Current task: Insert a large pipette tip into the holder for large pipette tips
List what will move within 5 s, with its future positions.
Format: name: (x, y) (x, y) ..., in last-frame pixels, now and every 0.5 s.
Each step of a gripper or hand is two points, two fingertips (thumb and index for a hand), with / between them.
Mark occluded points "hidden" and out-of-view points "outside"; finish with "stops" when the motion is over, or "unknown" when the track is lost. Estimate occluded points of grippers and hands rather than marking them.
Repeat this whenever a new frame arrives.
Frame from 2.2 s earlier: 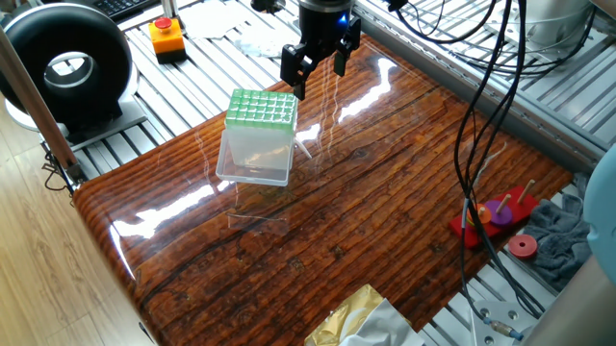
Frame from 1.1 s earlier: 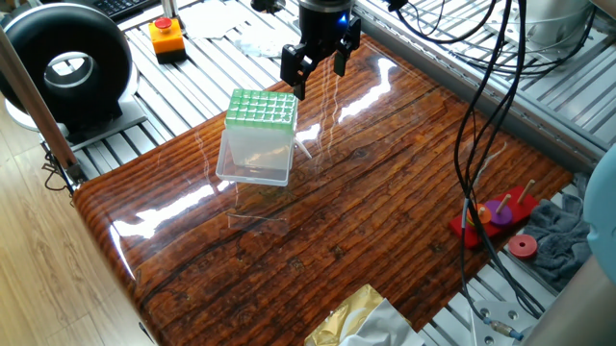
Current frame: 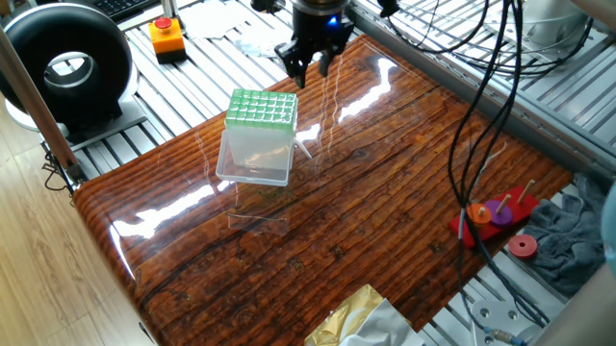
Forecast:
clear tip holder box with green rack: (259, 136) (259, 136) (259, 136) (259, 136) (259, 136) (259, 136) (259, 136) (258, 137) (253, 143) (247, 149) (247, 149)
large translucent pipette tip: (294, 138) (294, 138) (294, 138) (294, 138) (294, 138) (294, 138) (294, 138) (294, 138) (294, 138) (295, 136) (314, 127)
human hand: outside outside outside outside outside outside (192, 62)/(216, 72) (213, 86)/(240, 92) (230, 104)/(258, 107) (257, 109)/(275, 112) (288, 107)/(303, 97)
gripper: (313, 81)/(313, 81) (304, 77)/(305, 77) (304, 69)/(304, 69) (302, 69)/(302, 68) (298, 70)/(298, 70) (292, 74)/(293, 74) (301, 69)/(302, 69) (299, 51)/(299, 51) (309, 49)/(310, 49) (316, 43)/(316, 42) (319, 38)/(319, 38)

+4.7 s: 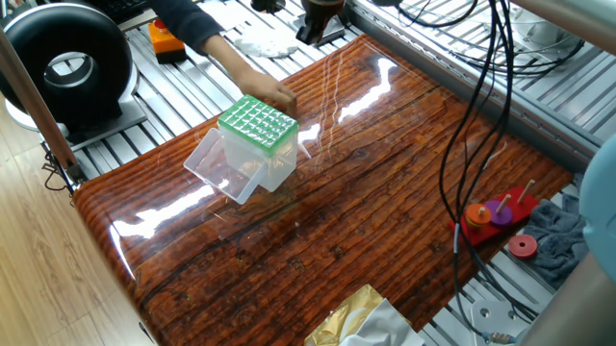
large translucent pipette tip: (295, 136) (326, 121) (338, 117) (345, 115) stops
human hand: (280, 111)/(291, 115) (294, 104)/(312, 85) outside outside outside outside outside outside outside outside outside
gripper: (318, 41)/(318, 41) (319, 37)/(320, 37) (319, 36)/(320, 35) (323, 49)/(323, 49) (331, 57)/(331, 57) (330, 83)/(330, 83) (334, 100)/(334, 100) (340, 111)/(340, 111) (344, 116)/(345, 115) (351, 113)/(351, 113) (353, 114)/(353, 113)

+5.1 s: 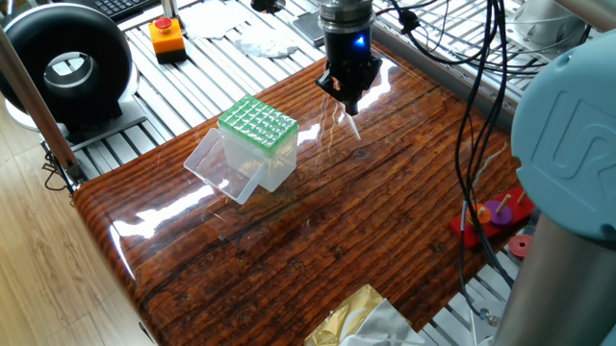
gripper: (353, 113)/(354, 113) (352, 115)/(353, 115) (347, 114)/(347, 114) (350, 120)/(350, 119) (352, 128)/(352, 128) (339, 135)/(340, 134) (329, 132)/(330, 132) (320, 132)/(320, 132) (315, 130)/(316, 130) (320, 123)/(320, 123) (326, 107)/(327, 107)

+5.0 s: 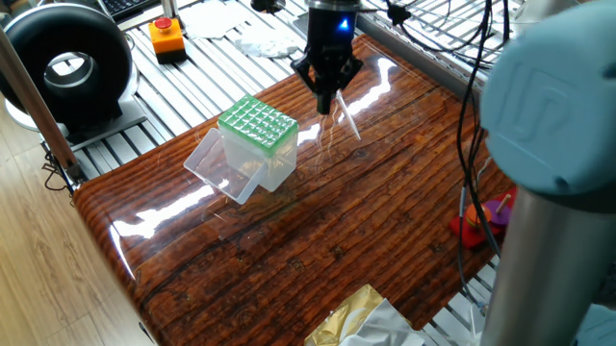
gripper: (325, 112)/(326, 112) (328, 99)/(329, 99) (327, 97)/(328, 97) (324, 97)/(324, 97) (320, 98)/(321, 98) (322, 87)/(322, 87) (304, 85)/(304, 84) (312, 86)/(312, 86) (316, 88)/(317, 88) stops

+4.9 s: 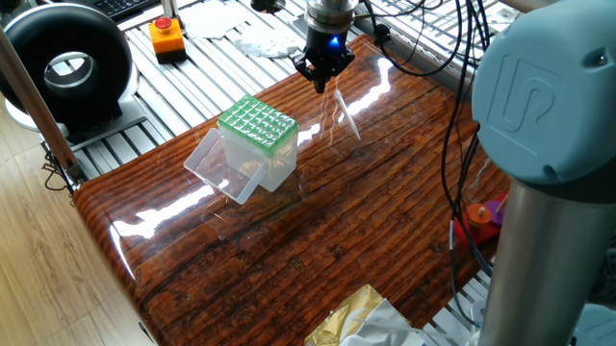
gripper: (320, 90)/(321, 90) (323, 92)/(323, 92) (333, 89)/(333, 89) (338, 88)/(338, 88) (335, 88)/(342, 86) (332, 87)/(343, 85) (339, 92)/(350, 90) (338, 98)/(348, 96) stops

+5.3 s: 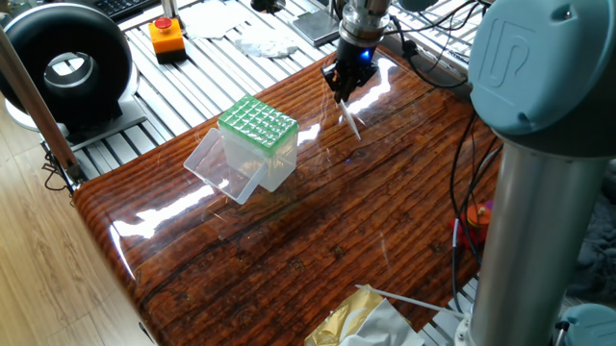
gripper: (337, 101)/(346, 99) (340, 101)/(349, 100) (340, 100)/(350, 99) (336, 98)/(346, 96) (334, 98)/(343, 96) (333, 100)/(343, 98) (334, 101)/(343, 100) (333, 102)/(341, 101) (333, 102)/(340, 101) (331, 104)/(336, 103) (332, 107)/(336, 107)

